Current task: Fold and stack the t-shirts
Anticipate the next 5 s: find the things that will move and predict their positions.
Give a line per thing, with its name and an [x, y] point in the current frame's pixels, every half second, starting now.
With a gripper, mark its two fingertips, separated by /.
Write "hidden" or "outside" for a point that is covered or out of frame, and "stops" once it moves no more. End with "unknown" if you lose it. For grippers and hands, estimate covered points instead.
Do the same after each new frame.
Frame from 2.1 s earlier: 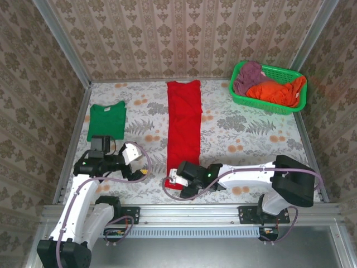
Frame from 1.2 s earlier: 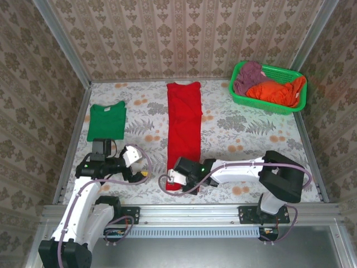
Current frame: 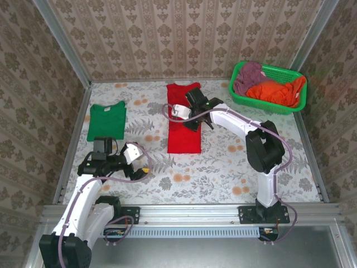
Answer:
red t-shirt: [184, 118] [184, 118] [184, 117] [184, 117] [184, 117] [184, 119] [186, 125] [187, 131] stops
left gripper: [148, 170]/[141, 156] [148, 170]/[141, 155] [148, 169]/[141, 155] [148, 169]/[141, 155] [151, 169]/[143, 154] [155, 166]/[148, 151] [158, 159]/[150, 146] [161, 152]/[152, 141] [165, 143]/[158, 133] [169, 134]/[165, 125] [171, 129]/[169, 120]
right gripper: [184, 125]/[183, 121] [184, 125]/[183, 121] [184, 122]/[183, 119] [183, 123]/[181, 116] [184, 133]/[182, 122] [189, 149]/[188, 138] [190, 157]/[189, 149] [191, 165]/[189, 161] [191, 165]/[189, 161] [192, 163]/[190, 159] [191, 155]/[189, 151]

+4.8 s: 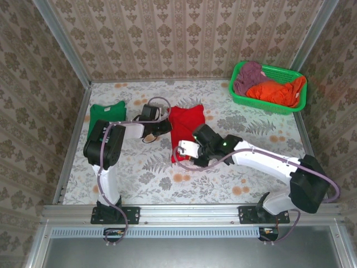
red t-shirt: [188, 133] [188, 130] [188, 127] [188, 124] stops
left gripper: [171, 128]/[169, 120] [170, 129]/[168, 120] [169, 129]/[168, 120] [169, 129]/[168, 121] [170, 129]/[168, 121] [170, 129]/[168, 121] [170, 129]/[168, 121] [175, 121]/[173, 114] [176, 119]/[174, 114] [175, 120]/[174, 116] [177, 119]/[175, 112]
right gripper: [192, 162]/[190, 158] [188, 144]/[187, 140] [185, 125]/[184, 122] [183, 111]/[182, 107] [186, 110]/[185, 107] [188, 108]/[187, 104] [188, 111]/[186, 103] [199, 107]/[198, 98] [202, 110]/[201, 105] [202, 109]/[202, 104] [200, 113]/[200, 106]

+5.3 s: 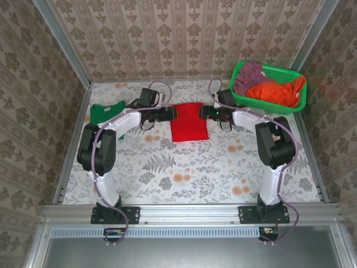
red t-shirt: [189, 122] [190, 122] [190, 122] [190, 121] [167, 119] [138, 117] [115, 115] [111, 115] [108, 116] [104, 117] [103, 117]
left gripper: [177, 117]/[176, 109] [183, 123]/[181, 116] [183, 125]/[181, 118] [182, 124]/[180, 119] [160, 120]/[159, 116] [132, 115]/[132, 111] [110, 111]/[109, 107] [107, 113]/[106, 109] [103, 115]/[103, 110] [106, 115]/[105, 109] [116, 114]/[115, 104]
right gripper: [199, 117]/[200, 108] [198, 121]/[198, 114] [195, 122]/[196, 116] [193, 122]/[193, 117] [184, 128]/[187, 120] [172, 136]/[179, 124] [163, 142]/[173, 126] [163, 142]/[173, 126] [162, 141]/[172, 126] [162, 141]/[172, 126] [165, 139]/[176, 125]

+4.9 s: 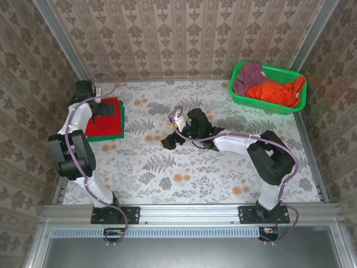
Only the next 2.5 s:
left gripper: [115, 113]/[114, 104] [120, 115]/[118, 104] [126, 116]/[123, 105] [128, 132]/[126, 120] [130, 146]/[128, 133] [132, 140]/[131, 127]
right gripper: [162, 141]/[172, 126] [179, 134]/[191, 121] [195, 126]/[210, 116] [221, 127]/[238, 121] [242, 128]/[260, 126] [239, 122]/[258, 120]

